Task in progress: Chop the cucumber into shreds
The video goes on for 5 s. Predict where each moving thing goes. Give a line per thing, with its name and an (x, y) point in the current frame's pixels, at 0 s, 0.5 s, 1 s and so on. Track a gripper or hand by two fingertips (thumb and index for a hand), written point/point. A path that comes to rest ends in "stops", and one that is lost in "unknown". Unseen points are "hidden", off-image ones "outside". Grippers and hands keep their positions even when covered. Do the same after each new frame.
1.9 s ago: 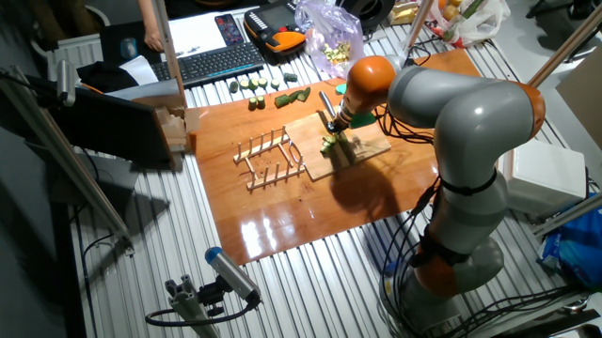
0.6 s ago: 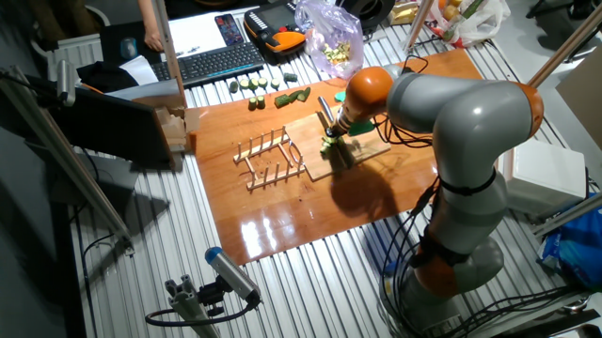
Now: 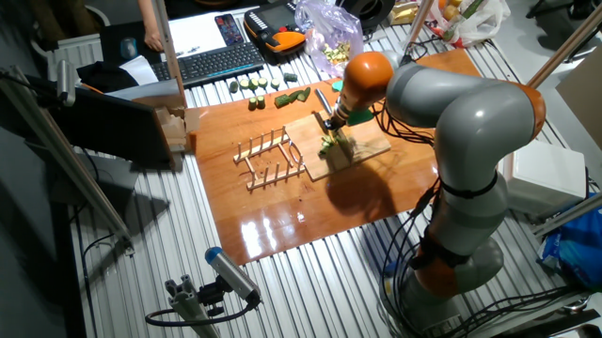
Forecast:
steel cleaver knife: (336, 131) (336, 126) (332, 120) (329, 115) (329, 114) (323, 117) (315, 120) (306, 126) (301, 129) (294, 133) (292, 135)
human hand: (162, 46)/(159, 51) (162, 45)/(158, 50) (257, 49)/(261, 58) (309, 90)/(308, 103) (310, 100)/(310, 111) (248, 70)/(248, 79) (173, 33)/(171, 41) (158, 30)/(156, 38) stops
gripper: (332, 130)/(333, 130) (332, 126)/(332, 125) (330, 120)/(331, 120) (325, 111)/(325, 111) (324, 111)/(325, 110) (319, 111)/(319, 111) (310, 118)/(311, 118) (301, 124)/(302, 124) (295, 129)/(296, 129) (291, 131)/(292, 131) (288, 134)/(288, 133)

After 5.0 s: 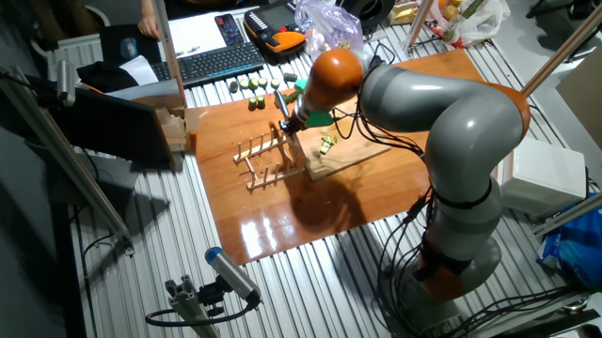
steel cleaver knife: (292, 135) (285, 138) (282, 140) (281, 141) (281, 142) (281, 143) (280, 143) stops
human hand: (159, 32)/(157, 38) (159, 32)/(157, 38) (159, 32)/(157, 38) (159, 32)/(157, 38) (159, 32)/(157, 38) (159, 32)/(157, 38) (159, 32)/(157, 38) (159, 32)/(157, 38) (159, 32)/(157, 38) (159, 32)/(157, 38) (210, 30)/(212, 41)
gripper: (288, 134)/(288, 133) (283, 137)/(284, 136) (280, 139)/(281, 139) (280, 139)/(281, 139) (281, 140)/(281, 140) (282, 141)/(283, 141) (280, 142)/(285, 141) (282, 142)/(289, 140) (289, 134)/(297, 132) (304, 122)/(304, 122) (317, 114)/(317, 114)

